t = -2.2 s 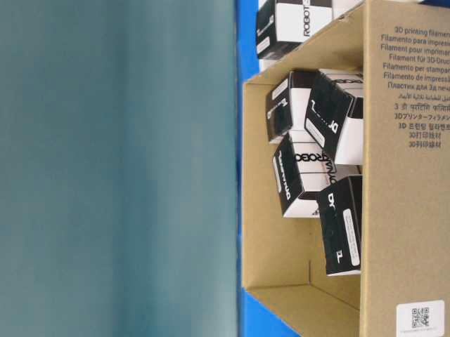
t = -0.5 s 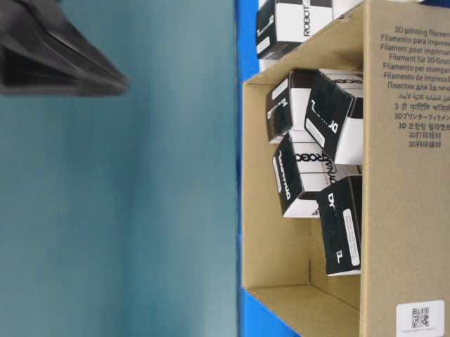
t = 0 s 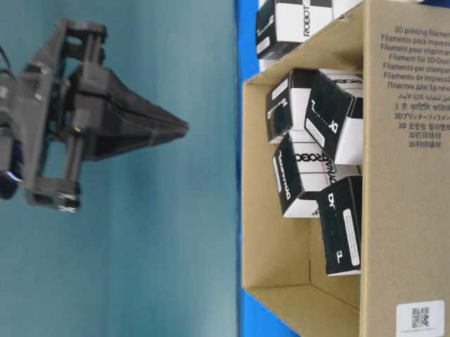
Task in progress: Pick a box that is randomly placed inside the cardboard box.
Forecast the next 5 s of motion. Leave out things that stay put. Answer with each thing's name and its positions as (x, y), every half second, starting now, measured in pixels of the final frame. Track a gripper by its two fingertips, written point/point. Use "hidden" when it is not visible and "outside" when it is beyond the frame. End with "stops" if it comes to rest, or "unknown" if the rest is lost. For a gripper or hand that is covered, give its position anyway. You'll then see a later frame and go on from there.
black and white Dynamixel box: (297, 107) (297, 107) (297, 107) (297, 107) (297, 107) (297, 107) (297, 107) (298, 108) (299, 116) (299, 123) (300, 129)
black and white Dynamixel box: (312, 174) (312, 174) (312, 174) (312, 174) (312, 174) (312, 174) (312, 177) (312, 180) (312, 187) (312, 194) (312, 200)
robot's right gripper: (182, 134)/(182, 132) (212, 132)/(212, 129) (231, 142)/(231, 135) (231, 166)/(230, 121) (236, 171)/(232, 92) (258, 163)/(247, 85) (280, 159)/(267, 80) (282, 177)/(276, 96) (280, 188)/(276, 106) (265, 186)/(258, 106) (275, 165)/(265, 86)

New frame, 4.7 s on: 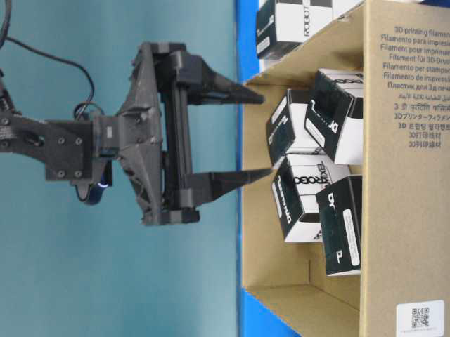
black and white Dynamixel box: (300, 126) (300, 131) (300, 135) (303, 142) (301, 140) (298, 129) (298, 126) (288, 144) (212, 154) (124, 87) (191, 14)
black and white Dynamixel box: (311, 197) (312, 201) (312, 205) (314, 216) (314, 220) stops
robot's right gripper: (266, 177)/(257, 98) (278, 171)/(269, 91) (278, 185)/(273, 105) (280, 194)/(276, 113) (292, 189)/(282, 114) (297, 159)/(283, 87) (312, 166)/(299, 92) (305, 177)/(299, 128) (213, 191)/(215, 141) (120, 129)/(128, 75) (188, 17)/outside

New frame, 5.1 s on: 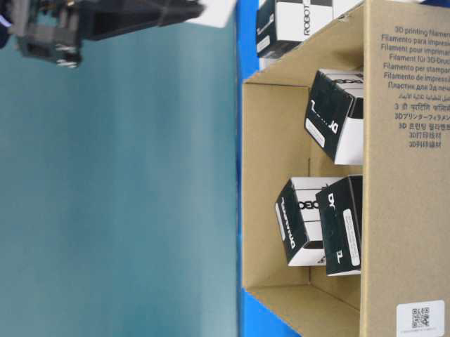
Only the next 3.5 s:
black and white Dynamixel box: (204, 0) hidden (329, 0) (327, 2) (324, 5) stops
robot's right gripper: (203, 8)/outside outside (335, 5)/outside (329, 19)/outside (335, 21)/outside (290, 57)/outside (177, 74)/outside (24, 205)/(99, 133)

